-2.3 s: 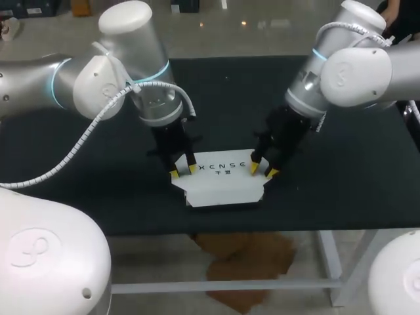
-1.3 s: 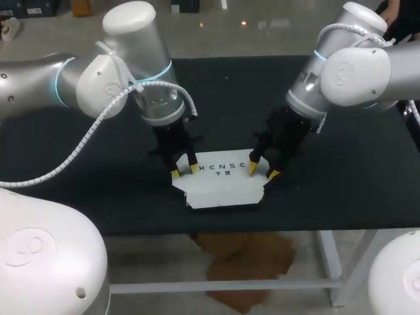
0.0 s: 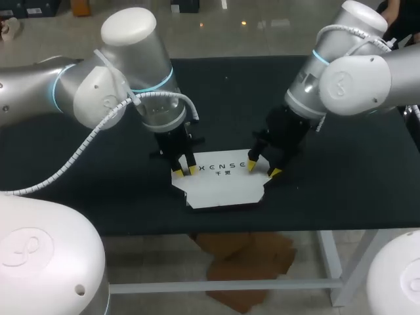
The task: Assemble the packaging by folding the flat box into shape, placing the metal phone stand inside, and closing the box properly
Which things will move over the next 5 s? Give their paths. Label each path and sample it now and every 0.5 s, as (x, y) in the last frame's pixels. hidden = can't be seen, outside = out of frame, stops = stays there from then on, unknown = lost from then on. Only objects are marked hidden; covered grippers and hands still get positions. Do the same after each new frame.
robot's left gripper: (185, 170) (186, 171) (187, 172) (187, 171) (180, 173) (181, 177) (183, 177) stops

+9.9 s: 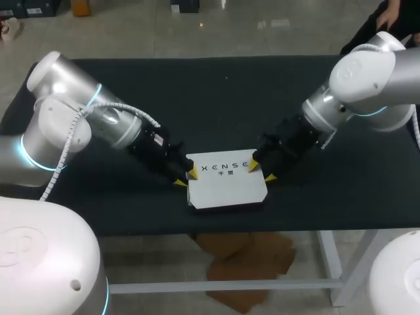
robot's left gripper: (189, 177) (188, 174) (187, 173) (188, 172) (188, 170) (186, 167) stops
robot's right gripper: (260, 173) (260, 171) (260, 168) (260, 167) (260, 166) (259, 165) (258, 166) (259, 166) (260, 165) (259, 163) (260, 161)

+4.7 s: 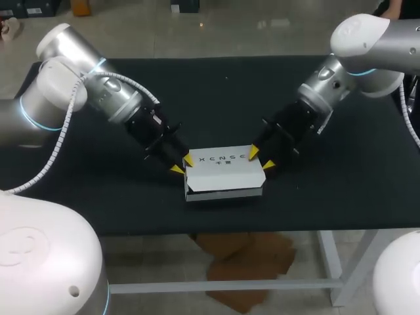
robot's left gripper: (185, 165) (185, 164) (184, 162) (184, 160) (184, 157) (185, 156) (185, 155) (186, 154) (185, 154) (186, 150) (187, 148)
robot's right gripper: (259, 162) (260, 160) (259, 158) (258, 157) (258, 155) (258, 153) (258, 151) (258, 149) (257, 148) stops

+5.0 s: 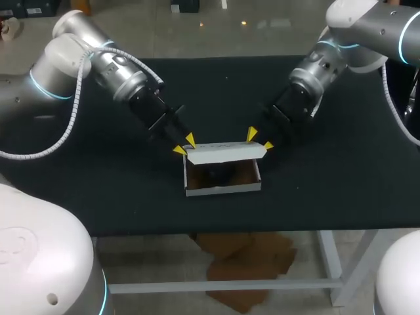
robot's left gripper: (187, 148) (188, 147) (188, 147) (187, 149) (186, 154) (186, 155) (182, 150) (179, 138) (183, 125) (188, 131) (197, 141)

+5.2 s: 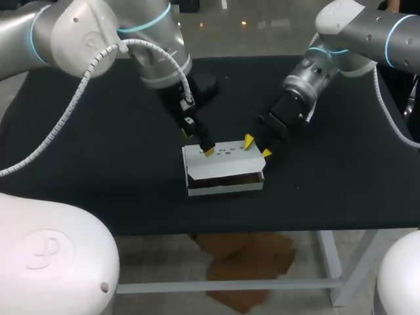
robot's left gripper: (199, 141) (206, 155) (209, 157) (212, 161) (211, 165) stops

